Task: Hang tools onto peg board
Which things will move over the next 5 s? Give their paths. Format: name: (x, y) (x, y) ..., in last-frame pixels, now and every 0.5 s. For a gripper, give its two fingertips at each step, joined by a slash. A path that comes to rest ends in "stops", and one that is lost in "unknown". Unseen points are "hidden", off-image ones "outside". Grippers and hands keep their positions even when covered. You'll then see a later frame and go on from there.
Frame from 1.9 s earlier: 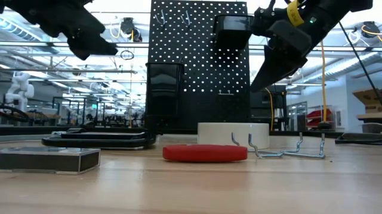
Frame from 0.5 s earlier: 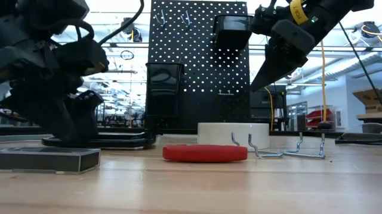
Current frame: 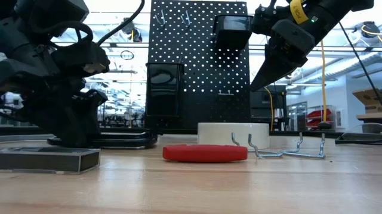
black C-clamp: (103, 139) (109, 126) (118, 80) (130, 30) (139, 24) (147, 18) (153, 14) (154, 13) (155, 13) stops
robot's left gripper: (93, 151)/(79, 154) (102, 126)/(92, 125) (109, 72)/(98, 60) (120, 16)/outside outside outside outside outside outside outside outside
robot's right gripper: (250, 90)/(251, 90) (249, 88)/(249, 89) (240, 78)/(239, 78) (218, 9)/(214, 8) outside outside outside outside outside outside outside

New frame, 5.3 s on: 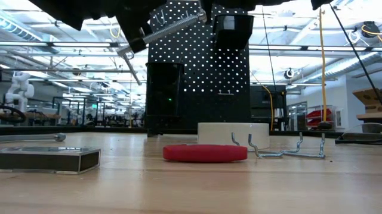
black C-clamp: (159, 17) (178, 13) (179, 7) (172, 2) (171, 2) (169, 1) (166, 1) (168, 4) (170, 4) (172, 2) (176, 2)
robot's left gripper: (164, 1)/outside (161, 1)/outside (152, 2)/outside outside outside outside outside outside outside outside outside
robot's right gripper: outside outside outside outside outside outside outside outside outside outside/(201, 12) outside/(191, 5)

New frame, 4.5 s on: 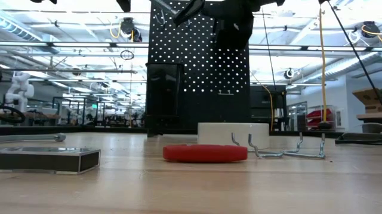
black C-clamp: (172, 2) (176, 2) (181, 1) (184, 15) (186, 37) (185, 22) (180, 8) (178, 2) (178, 2) (172, 1) hidden
robot's left gripper: outside outside outside outside outside (148, 1)/outside (140, 5)/outside outside outside outside outside
robot's right gripper: outside/(201, 12) outside/(191, 5) outside outside/(190, 0) (192, 10)/(192, 11) outside outside outside outside outside outside

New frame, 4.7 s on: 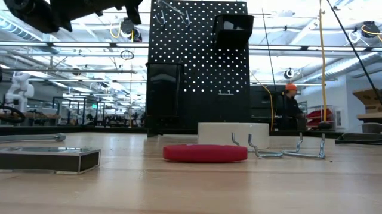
black C-clamp: (168, 1) hidden hidden hidden hidden (164, 1) (167, 6) (169, 10) (169, 12) (169, 14) (170, 16)
robot's left gripper: outside outside outside outside outside outside (154, 5)/(154, 3) (154, 12)/(154, 10) (156, 17)/(156, 15) (155, 18)/(155, 16) (157, 24)/(157, 22)
robot's right gripper: outside outside outside outside outside (191, 4)/(192, 4) (190, 7)/(190, 8) (190, 10)/(190, 10) (191, 10)/(191, 11) stops

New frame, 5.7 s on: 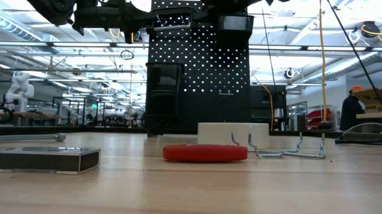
black C-clamp: (170, 20) (171, 22) (171, 24) (171, 23) (170, 21) (171, 23) (172, 22) (173, 23) (173, 24) (173, 24) (167, 27)
robot's left gripper: (157, 25)/(157, 23) (156, 31)/(157, 27) (156, 31)/(157, 26) (157, 29)/(157, 24) (157, 27)/(157, 22) (152, 30)/(152, 22) (144, 29)/(145, 20) stops

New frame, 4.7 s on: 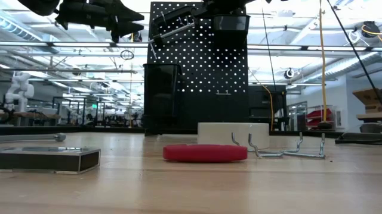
black C-clamp: (173, 24) (163, 29) (163, 29) (163, 29) (163, 29) (163, 29) (164, 28) (166, 27) (168, 28) (173, 28) (176, 29)
robot's left gripper: (144, 27)/(145, 18) (144, 28)/(145, 18) (141, 22)/(141, 13) (132, 24)/(135, 17) (137, 30)/(139, 23) (144, 23)/(145, 16) (145, 22)/(145, 19) (145, 17)/(145, 17) (147, 19)/(147, 18) (156, 19)/(157, 18) (157, 20)/(157, 18)
robot's right gripper: (196, 14)/(197, 15) (195, 14)/(199, 17) (193, 0)/(197, 3) outside outside outside outside outside outside outside outside

